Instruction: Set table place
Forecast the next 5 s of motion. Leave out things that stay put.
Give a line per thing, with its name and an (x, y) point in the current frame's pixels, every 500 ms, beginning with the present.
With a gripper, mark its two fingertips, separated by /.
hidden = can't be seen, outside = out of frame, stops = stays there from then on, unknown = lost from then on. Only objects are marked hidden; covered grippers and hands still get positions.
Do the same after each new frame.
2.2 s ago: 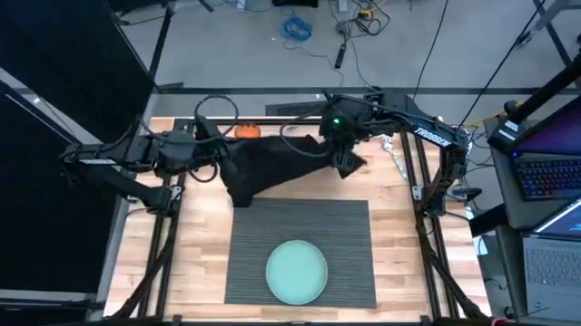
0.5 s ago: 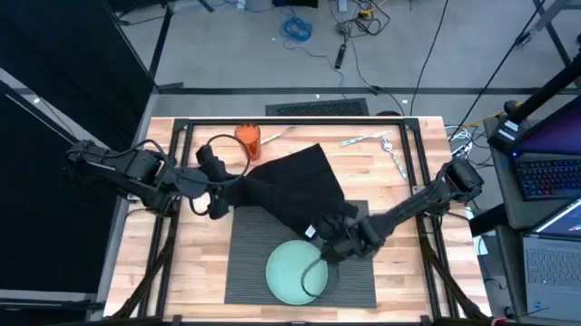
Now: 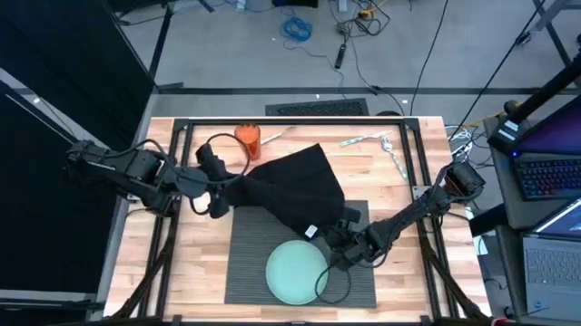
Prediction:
black cloth napkin: (295, 190) (295, 190) (292, 188) (292, 187) (301, 192) (304, 188) (306, 161) (311, 129) (320, 170) (317, 192) (319, 199)
left gripper: (231, 184)/(231, 187) (231, 184)/(231, 187) (231, 184)/(231, 187) (232, 187)/(232, 189) (239, 201)/(239, 204) (246, 189)/(246, 192) (259, 140)/(259, 143) (252, 122)/(252, 125) (261, 168)/(261, 171) (257, 193)/(257, 196) (254, 199)/(254, 202)
right gripper: (318, 230)/(324, 242) (317, 230)/(320, 235) (314, 222)/(316, 224) (334, 212)/(335, 215) (354, 206)/(355, 209) (371, 178)/(372, 180) (381, 128)/(382, 130) (381, 113)/(382, 116) (380, 160)/(381, 163) (378, 187)/(379, 190) (378, 207)/(379, 210)

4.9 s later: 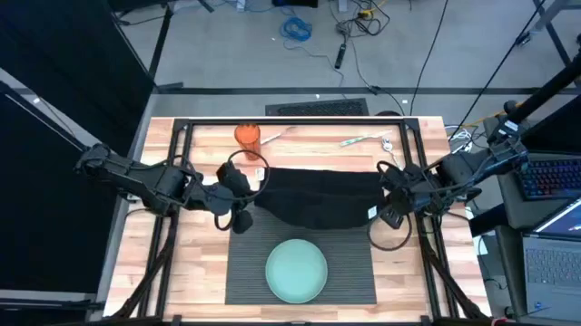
left gripper: (255, 197)/(255, 200) (251, 206)/(251, 208) (250, 210)/(250, 213) (254, 208)/(254, 210) (263, 195)/(263, 198) (266, 185)/(266, 188) (267, 178)/(267, 181) (265, 172)/(265, 180) (263, 173)/(263, 183) (263, 178)/(262, 188) (263, 183)/(262, 194)
right gripper: (379, 204)/(379, 206) (376, 221)/(377, 224) (374, 231)/(375, 234) (372, 228)/(373, 231) (364, 210)/(365, 213) (365, 197)/(366, 199) (365, 189)/(366, 193) (364, 185)/(366, 194) (362, 187)/(365, 198) (360, 193)/(363, 203) (358, 199)/(361, 209)

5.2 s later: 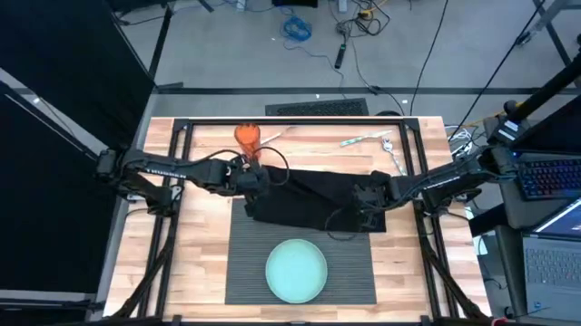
left gripper: (263, 186)/(261, 196) (262, 187)/(261, 196) (259, 190)/(258, 197) (257, 192)/(256, 198) (257, 193)/(256, 199) (257, 193)/(256, 199) (257, 193)/(256, 199) (257, 196)/(256, 202) (258, 197)/(257, 204) stops
right gripper: (357, 201)/(360, 211) (358, 191)/(360, 201) (357, 182)/(360, 192) (352, 187)/(355, 197) (350, 186)/(353, 195) (346, 187)/(349, 197) (341, 190)/(345, 200) (348, 208)/(352, 218) (364, 231)/(369, 239) (371, 236)/(376, 246) (371, 235)/(376, 246)

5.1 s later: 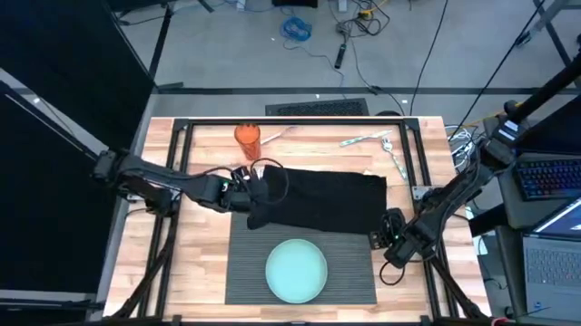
left gripper: (263, 197)/(260, 207) (269, 199)/(265, 211) (275, 202)/(270, 216) (284, 207)/(279, 219) (274, 213)/(270, 221) (265, 218)/(263, 223) (262, 222)/(261, 226) stops
right gripper: (371, 235)/(376, 245) (374, 225)/(379, 236) (376, 216)/(381, 227) (367, 196)/(370, 207) (353, 187)/(356, 196) (343, 179)/(345, 187) (349, 177)/(351, 183) (357, 177)/(359, 183) (361, 181)/(363, 188) (369, 201)/(372, 210) (375, 219)/(379, 229)

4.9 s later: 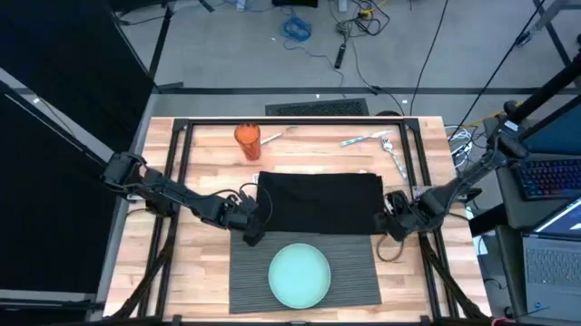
black cloth napkin: (319, 203) (319, 203) (319, 203) (320, 203) (317, 203) (304, 203) (297, 205) (291, 207) (287, 209) stops
left gripper: (261, 225)/(260, 229) (261, 225)/(260, 229) (261, 225)/(260, 229) (261, 225)/(260, 229) (262, 225)/(260, 229) (262, 225)/(261, 229) (262, 224)/(260, 229) (261, 223)/(259, 228) (257, 217)/(254, 224) (257, 202)/(253, 215) (266, 193)/(261, 207)
right gripper: (375, 217)/(379, 227) (374, 226)/(379, 237) (373, 229)/(377, 238) (375, 228)/(377, 233) (360, 222)/(361, 226) (325, 218)/(326, 222) (300, 214)/(301, 218) (280, 210)/(281, 214) (272, 202)/(274, 209) (295, 185)/(299, 195) (322, 172)/(326, 183)

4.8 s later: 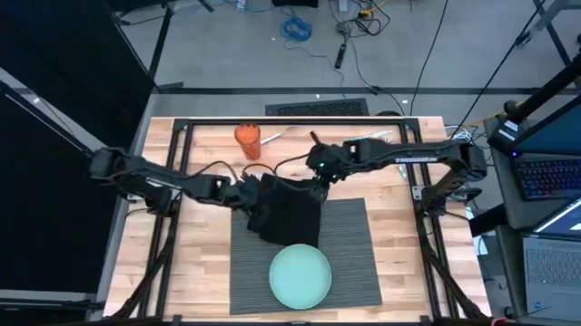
left gripper: (264, 195)/(260, 208) (268, 191)/(264, 205) (273, 188)/(269, 202) (276, 186)/(273, 199) (278, 190)/(275, 200) (278, 194)/(277, 197) (271, 191)/(270, 195) (267, 188)/(266, 192) (265, 188)/(264, 192) (263, 186)/(262, 189) (262, 182)/(260, 193)
right gripper: (320, 172)/(324, 183) (325, 171)/(330, 182) (331, 171)/(336, 182) (335, 170)/(340, 181) stops

